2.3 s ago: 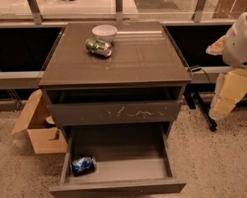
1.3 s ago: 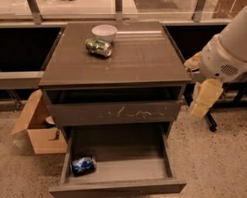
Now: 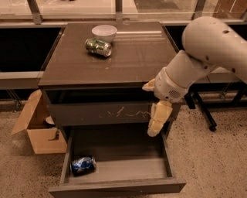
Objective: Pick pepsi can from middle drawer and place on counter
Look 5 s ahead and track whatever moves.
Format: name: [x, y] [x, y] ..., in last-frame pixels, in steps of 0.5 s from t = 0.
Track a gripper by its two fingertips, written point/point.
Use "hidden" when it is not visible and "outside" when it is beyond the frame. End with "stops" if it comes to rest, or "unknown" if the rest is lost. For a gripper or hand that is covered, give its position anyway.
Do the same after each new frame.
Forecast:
robot gripper with yellow fingers: [151, 135]/[143, 88] [135, 147]/[125, 102] [123, 156]/[113, 112] [115, 160]/[106, 118] [110, 162]/[103, 123] [100, 167]/[95, 130] [92, 171]/[89, 134] [84, 175]/[82, 137] [80, 177]/[81, 139] [81, 178]/[81, 140] [83, 179]/[83, 142]

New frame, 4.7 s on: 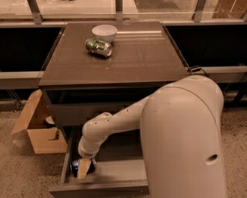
blue Pepsi can: [83, 165] [83, 165] [83, 165] [83, 165] [83, 165] [83, 163] [82, 162] [80, 162] [79, 161] [77, 158] [76, 154]
robot gripper with yellow fingers: [81, 178]/[81, 141] [84, 179]/[83, 142] [85, 179]/[83, 141] [85, 179]/[84, 141] [86, 179]/[85, 142] [83, 171]/[83, 153] [82, 169]/[82, 156] [81, 169]/[81, 154] [80, 169]/[79, 153] [79, 166]/[78, 149] [78, 163]/[76, 145]

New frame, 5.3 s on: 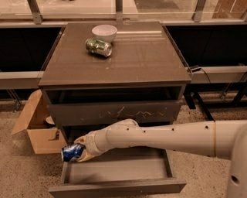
blue Pepsi can: [74, 152] [78, 147] [81, 142] [79, 138] [76, 129] [73, 118] [72, 114] [80, 98] [88, 82] [92, 71] [91, 66]
robot gripper with yellow fingers: [77, 160]/[75, 142] [81, 156]/[78, 137] [84, 151]/[81, 132] [82, 147]/[79, 127] [80, 138]/[76, 118] [79, 128]/[72, 106] [78, 124]/[70, 102] [86, 108]/[79, 85] [94, 92]/[87, 69] [99, 82]/[92, 58] [97, 76]/[91, 53]

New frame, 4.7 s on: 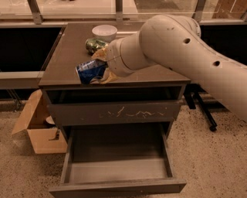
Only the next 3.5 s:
blue Pepsi can: [92, 71] [92, 63] [95, 53] [97, 54] [99, 56] [99, 56] [102, 57] [103, 57]
robot gripper with yellow fingers: [98, 82]/[92, 58] [98, 73]/[93, 50] [99, 64]/[97, 41] [100, 64]/[101, 43] [100, 67]/[103, 46] [101, 69]/[104, 42] [102, 79]/[108, 31] [103, 78]/[110, 29]

